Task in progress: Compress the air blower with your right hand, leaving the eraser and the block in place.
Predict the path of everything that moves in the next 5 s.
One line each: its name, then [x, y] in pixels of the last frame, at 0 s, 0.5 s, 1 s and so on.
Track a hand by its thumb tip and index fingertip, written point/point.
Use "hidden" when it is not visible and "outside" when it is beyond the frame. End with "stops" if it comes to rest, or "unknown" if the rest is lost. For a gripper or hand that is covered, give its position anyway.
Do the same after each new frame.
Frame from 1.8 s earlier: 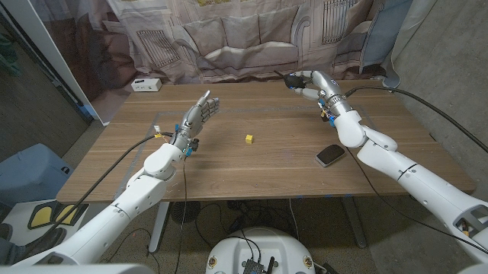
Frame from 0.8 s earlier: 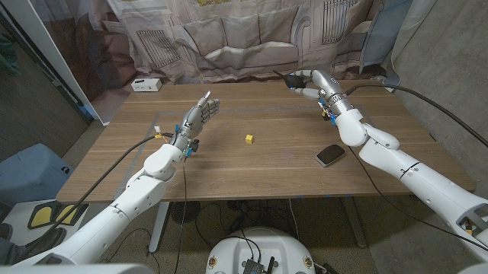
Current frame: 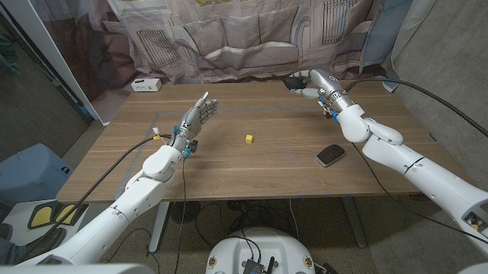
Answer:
black rubber air blower: [291, 83] [290, 85] [289, 88] [289, 92] [288, 95] [287, 101] [287, 105] [287, 108] [288, 111] [289, 114] [289, 116]
right robot hand: [291, 91]/[290, 76] [290, 93]/[288, 78] [290, 95]/[288, 81] [290, 99]/[288, 85] [290, 102]/[288, 89] [289, 107]/[288, 94] [288, 112]/[287, 98] [289, 116]/[289, 102] [289, 119]/[290, 105] [290, 121]/[291, 107] [290, 123]/[292, 109]

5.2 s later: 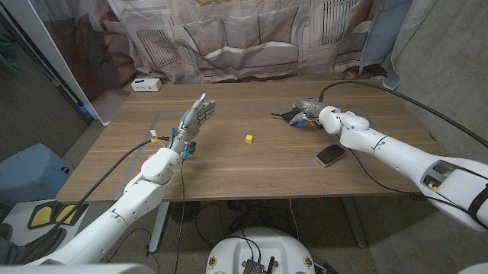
right robot hand: [290, 123]/[292, 110] [290, 124]/[292, 110] [290, 124]/[292, 110] [289, 124]/[291, 109] [287, 123]/[290, 107] [284, 119]/[289, 104] [283, 111]/[289, 95] [282, 102]/[290, 86] [282, 94]/[291, 79] [285, 90]/[294, 76] [292, 86]/[300, 74]

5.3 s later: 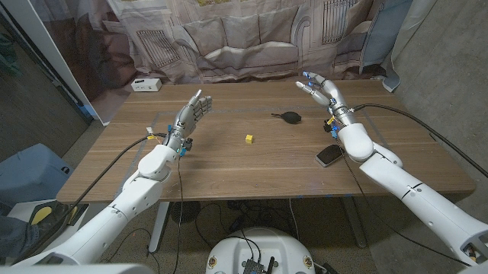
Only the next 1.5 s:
right robot hand: [297, 83]/[303, 73] [305, 85]/[310, 75] [313, 93]/[314, 79] [312, 98]/[315, 84]

